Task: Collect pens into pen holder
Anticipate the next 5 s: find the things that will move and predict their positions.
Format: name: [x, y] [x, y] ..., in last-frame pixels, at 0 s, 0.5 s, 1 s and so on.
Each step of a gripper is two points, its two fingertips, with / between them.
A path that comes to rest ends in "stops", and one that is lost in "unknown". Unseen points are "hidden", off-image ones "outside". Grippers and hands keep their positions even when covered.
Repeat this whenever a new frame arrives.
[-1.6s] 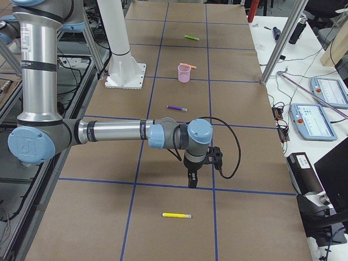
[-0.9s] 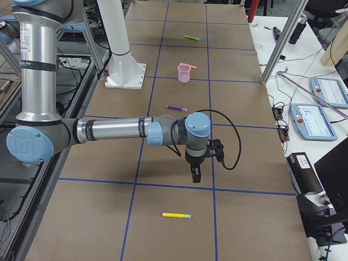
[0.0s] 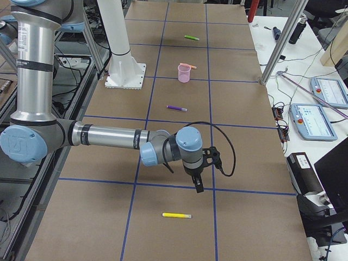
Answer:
yellow pen: [177, 215] [177, 215] [177, 215] [177, 215] [177, 215] [177, 216] [176, 217] [180, 213] [193, 197] [207, 156] [220, 113]
robot's right gripper: [194, 170]/[200, 188] [185, 198]/[187, 217] [188, 207]/[188, 224] [190, 206]/[190, 221] [187, 211]/[188, 221] [187, 212]/[187, 220] [185, 212]/[185, 219] [184, 215]/[184, 219] [199, 197]/[199, 200] [223, 153]/[224, 156] [225, 103]/[226, 105]

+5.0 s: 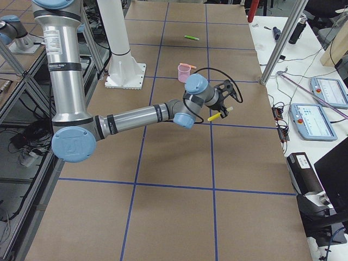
yellow pen: [220, 114] [210, 95] [200, 77] [190, 60] [188, 65] [186, 70] [184, 73] hidden hidden hidden hidden
robot's left gripper: outside outside outside outside/[204, 0] outside/[204, 1] outside/[204, 1] [208, 1]/[203, 5] [204, 16]/[201, 20] [201, 32]/[198, 36] [199, 37]/[197, 41] [198, 39]/[197, 41]
robot's right gripper: [225, 104]/[227, 107] [217, 72]/[219, 74] [203, 56]/[204, 58] [192, 57]/[193, 59] [189, 60]/[190, 62] [188, 55]/[191, 62] [198, 54]/[202, 63] [214, 69]/[218, 79] [224, 84]/[227, 96] [225, 88]/[229, 100] [225, 88]/[229, 100]

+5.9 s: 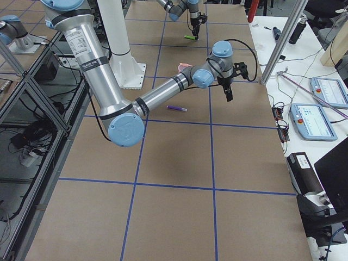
green pen: [192, 38] [193, 37] [194, 36] [196, 42] [195, 48] [190, 55] hidden hidden hidden hidden hidden
robot's left gripper: [196, 39]/[196, 40] [196, 38]/[196, 39] [201, 36]/[200, 37] [208, 37]/[206, 37] [196, 47]/[195, 47] [194, 52]/[193, 53] [195, 57]/[193, 57] [196, 56]/[189, 58] [197, 55]/[187, 58] [200, 48]/[191, 53] [204, 33]/[197, 38]
robot's right gripper: [225, 88]/[229, 100] [225, 88]/[229, 100] [225, 88]/[229, 100] [225, 87]/[229, 100] [226, 87]/[230, 99] [226, 86]/[230, 99] [226, 86]/[230, 99] [226, 86]/[230, 99] [226, 87]/[230, 99] [221, 86]/[224, 99] [205, 87]/[205, 99]

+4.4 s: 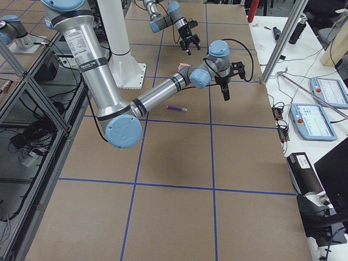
purple pen: [177, 108] [177, 108] [177, 108] [177, 108] [177, 108] [178, 107] [180, 104] [186, 85] [192, 67] [192, 61] [189, 63]
robot's left gripper: [199, 49]/[191, 54] [203, 35]/[197, 40] [205, 27]/[200, 33] [205, 27]/[200, 32] [205, 27]/[199, 32] [205, 27]/[199, 32] [205, 27]/[199, 33] [205, 28]/[200, 34] stops
robot's right gripper: [222, 87]/[225, 99] [207, 86]/[207, 98] [190, 96]/[188, 106] [183, 103]/[181, 112] [181, 107]/[180, 112] [181, 109]/[180, 110] [185, 104]/[185, 106] [199, 84]/[199, 86] [198, 62]/[198, 63] [193, 58]/[193, 60] [192, 56]/[192, 62]

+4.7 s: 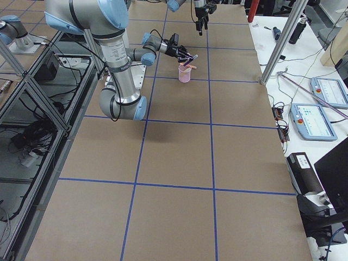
purple pen: [190, 60] [188, 65] [186, 70] [184, 74] [184, 74] hidden hidden hidden hidden hidden hidden
robot's left gripper: [205, 30]/[200, 35] [205, 30]/[200, 36] [202, 34]/[197, 39] [198, 45]/[193, 52] [197, 56]/[193, 62] [194, 62]/[190, 67] [191, 65]/[188, 69] [190, 66]/[188, 69] [190, 66]/[189, 68] [194, 57]/[193, 58] [198, 56]/[197, 57]
robot's right gripper: [193, 59]/[193, 60] [191, 53]/[191, 61] [199, 57]/[198, 67] [213, 68]/[213, 78] [221, 79]/[224, 91] [222, 82]/[224, 94] stops

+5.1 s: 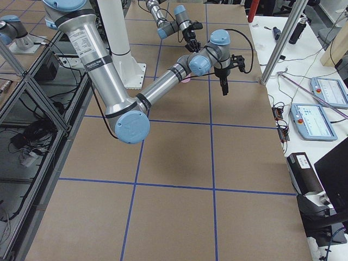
robot's left gripper: [198, 57]/[197, 58] [195, 62]/[193, 63] [194, 63]/[189, 64] [196, 61]/[187, 62] [205, 54]/[197, 58] [213, 33]/[206, 39] [214, 10]/[208, 14] outside outside outside outside
robot's right gripper: [222, 82]/[225, 94] [222, 83]/[225, 95] [222, 82]/[225, 95] [223, 82]/[226, 94] [225, 89]/[230, 102] [224, 111]/[230, 125] [214, 144]/[222, 161] [193, 170]/[199, 189] [188, 175]/[193, 194] [190, 173]/[196, 192] [191, 172]/[196, 191]

